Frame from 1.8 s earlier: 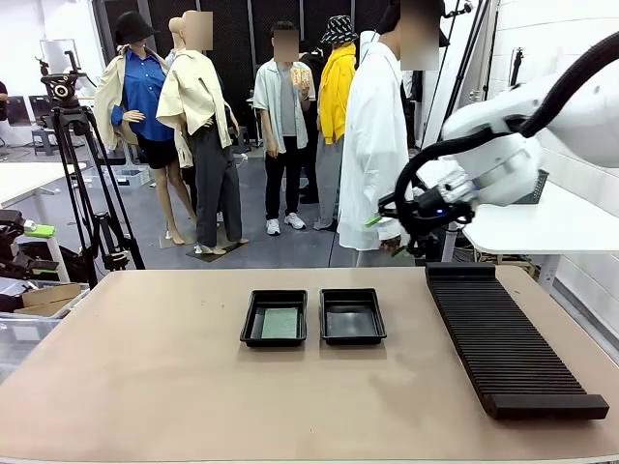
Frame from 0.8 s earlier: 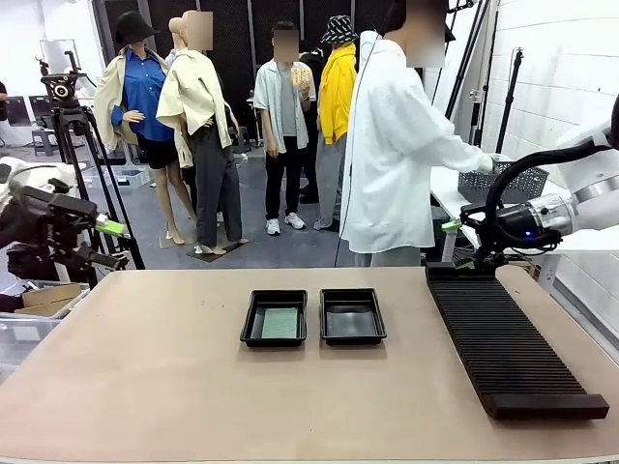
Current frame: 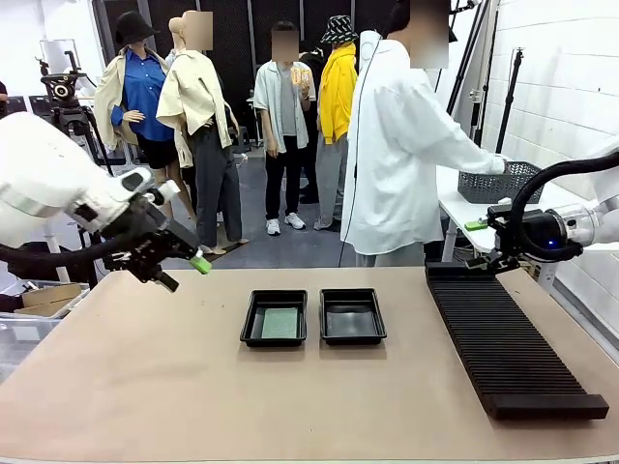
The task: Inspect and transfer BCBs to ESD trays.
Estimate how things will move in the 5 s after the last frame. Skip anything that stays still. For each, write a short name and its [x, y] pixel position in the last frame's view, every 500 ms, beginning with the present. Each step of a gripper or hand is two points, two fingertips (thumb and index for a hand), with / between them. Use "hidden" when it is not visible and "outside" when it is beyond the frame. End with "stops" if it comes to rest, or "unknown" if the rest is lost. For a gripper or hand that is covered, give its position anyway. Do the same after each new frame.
black plastic tray: [275, 318] [275, 318] [275, 318] [275, 318] [275, 318] [275, 318] [275, 318] [275, 318] [275, 319] [270, 318] [245, 316]
green circuit board: [280, 324] [280, 324] [280, 324] [280, 324] [280, 324] [280, 324] [280, 324] [280, 324] [280, 325] [275, 324] [250, 322]
green circuit board: hidden hidden [520, 101] [520, 100] [518, 101] [517, 100] [517, 100] [512, 101] [493, 115] [435, 185] [456, 245]
hand on the left: [508, 172]/[512, 178] [513, 145]/[518, 149] [519, 117]/[525, 120] [519, 101]/[525, 103] [519, 103]/[526, 106] [518, 102]/[526, 105] [517, 102]/[525, 105] [510, 101]/[516, 104] [490, 117]/[498, 121] [428, 175]/[434, 182] [451, 230]/[455, 239]
hand on the right: outside outside [507, 103]/[514, 104] [506, 99]/[513, 100] [506, 99]/[513, 101] [507, 99]/[513, 101] [507, 99]/[513, 101] [503, 100]/[509, 101] [482, 118]/[488, 119] [420, 170]/[425, 176] [422, 190]/[429, 197]
robot's left gripper: [204, 269]/[175, 287] [236, 281]/[203, 290] [256, 291]/[220, 297] [265, 297]/[230, 305] [269, 304]/[234, 312] [267, 310]/[235, 318] [263, 315]/[244, 319] [253, 320]/[250, 320] [252, 319]/[251, 319] [250, 318]/[249, 319] [224, 312]/[223, 313]

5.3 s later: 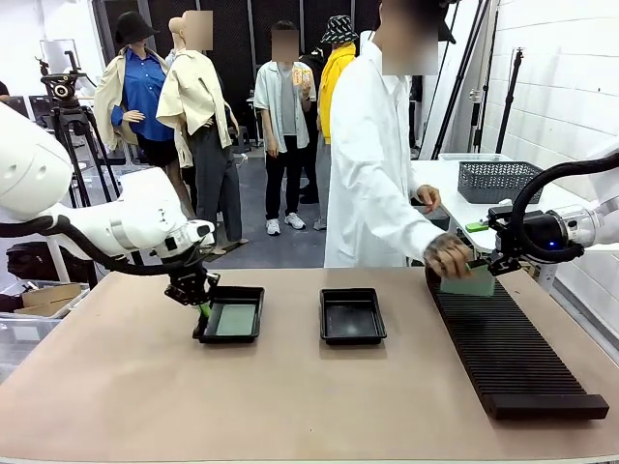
black plastic tray: [230, 314] [193, 310] [176, 308] [163, 305] [142, 304] [123, 314] [118, 318] stops
green circuit board: [236, 320] [200, 317] [184, 314] [170, 312] [150, 312] [130, 321] [124, 324] stops
green circuit board: [468, 280] [485, 298] [488, 302] stops
hand on the left: [464, 263]/[467, 274] [474, 287]/[490, 296] [479, 288]/[498, 298] [476, 260]/[493, 268] [450, 212]/[458, 218] [383, 237]/[379, 243] [376, 249]/[372, 255] [391, 248]/[387, 254] [405, 247]/[399, 254] [418, 250]/[412, 256] [422, 251]/[416, 258]
robot's left gripper: [207, 315]/[206, 315] [173, 314]/[172, 314] [144, 309]/[143, 310] [143, 309]/[142, 309] [117, 303]/[116, 303] [99, 319]/[98, 319] [96, 319]/[95, 319] [106, 311]/[90, 316] [108, 285]/[80, 296] [113, 278]/[84, 291] [111, 279]/[82, 293]
robot's right gripper: [468, 266]/[467, 231] [469, 266]/[468, 231] [502, 287]/[500, 249] [528, 295]/[534, 253] [522, 296]/[527, 254] stops

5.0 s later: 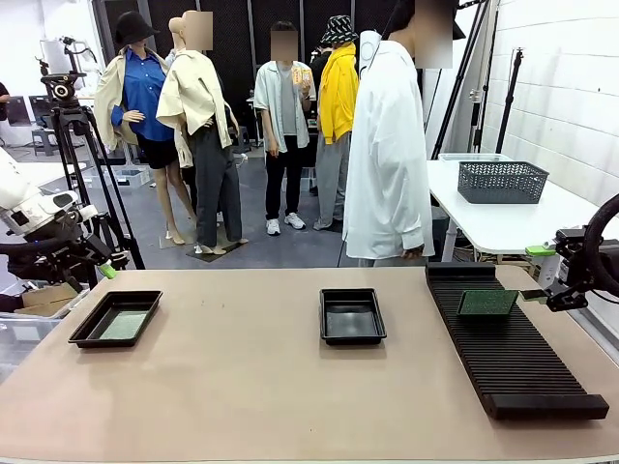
robot's left gripper: [111, 279]/[82, 293] [111, 279]/[82, 293] [106, 264]/[86, 290] [90, 240]/[83, 274] [82, 242]/[81, 277] stops
robot's right gripper: [522, 296]/[527, 254] [522, 296]/[527, 254] [522, 296]/[526, 254] [522, 296]/[526, 254] [522, 296]/[526, 254] [518, 291]/[522, 251] [495, 259]/[491, 240] [498, 256]/[507, 266] [480, 254]/[492, 280] [492, 273]/[504, 301] [491, 279]/[502, 306]

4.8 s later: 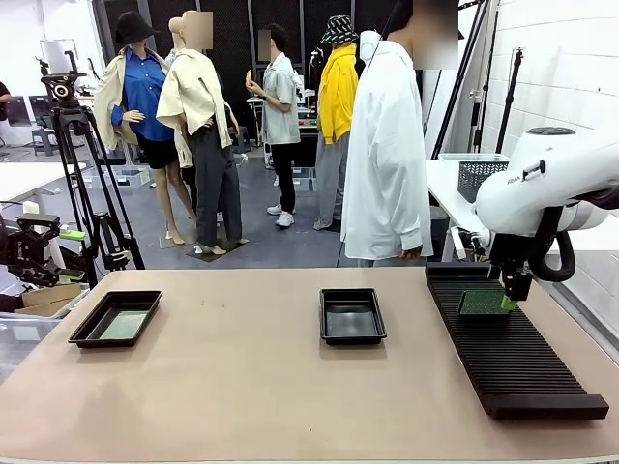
green circuit board: [488, 303] [488, 303] [488, 303] [488, 303] [488, 303] [488, 302] [488, 298] [494, 287] [497, 264] [470, 264] [440, 263]
robot's right gripper: [494, 280]/[505, 308] [487, 274]/[497, 300] [482, 275]/[492, 299] [480, 277]/[490, 301] [482, 284]/[490, 304] [485, 293]/[488, 300] [487, 296]/[487, 297] [493, 283]/[493, 284] [503, 259]/[503, 260] [481, 259]/[480, 260] [439, 257]/[438, 256]

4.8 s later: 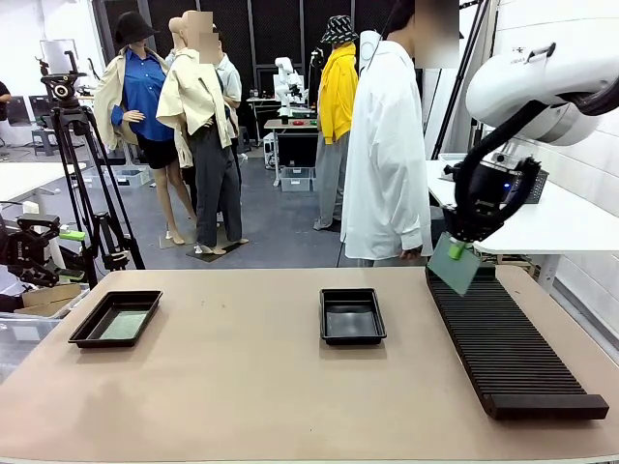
green circuit board: [454, 264] [420, 261] [387, 263] [360, 280] [350, 292] [347, 302] [345, 306] [346, 308] [347, 313] [348, 316] [350, 319]
robot's right gripper: [457, 258]/[456, 258] [415, 256]/[414, 255] [390, 257]/[389, 256] [362, 273]/[362, 273] [353, 287]/[352, 286] [349, 295]/[348, 294] [349, 300]/[348, 299] [348, 299]/[348, 299] [359, 301]/[345, 293] [390, 283]/[358, 270] [398, 282]/[362, 271]

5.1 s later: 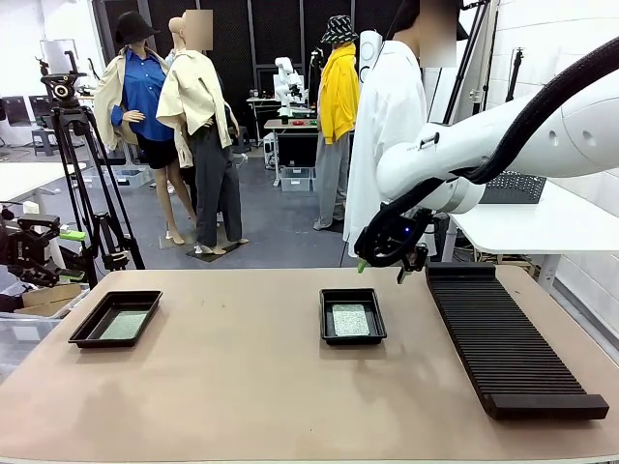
robot's left gripper: [83, 241]/[82, 276] [83, 241]/[82, 276] [83, 241]/[82, 276] [83, 241]/[82, 276] [83, 241]/[82, 276] [83, 241]/[82, 276] [83, 241]/[82, 276] [102, 235]/[98, 269] [147, 231]/[136, 263] [192, 231]/[174, 261] [239, 239]/[216, 267]
robot's right gripper: [398, 282]/[362, 271] [398, 281]/[362, 270] [398, 280]/[362, 269] [438, 256]/[408, 233] [478, 261]/[456, 227] [476, 257]/[464, 220] [473, 262]/[463, 224] stops

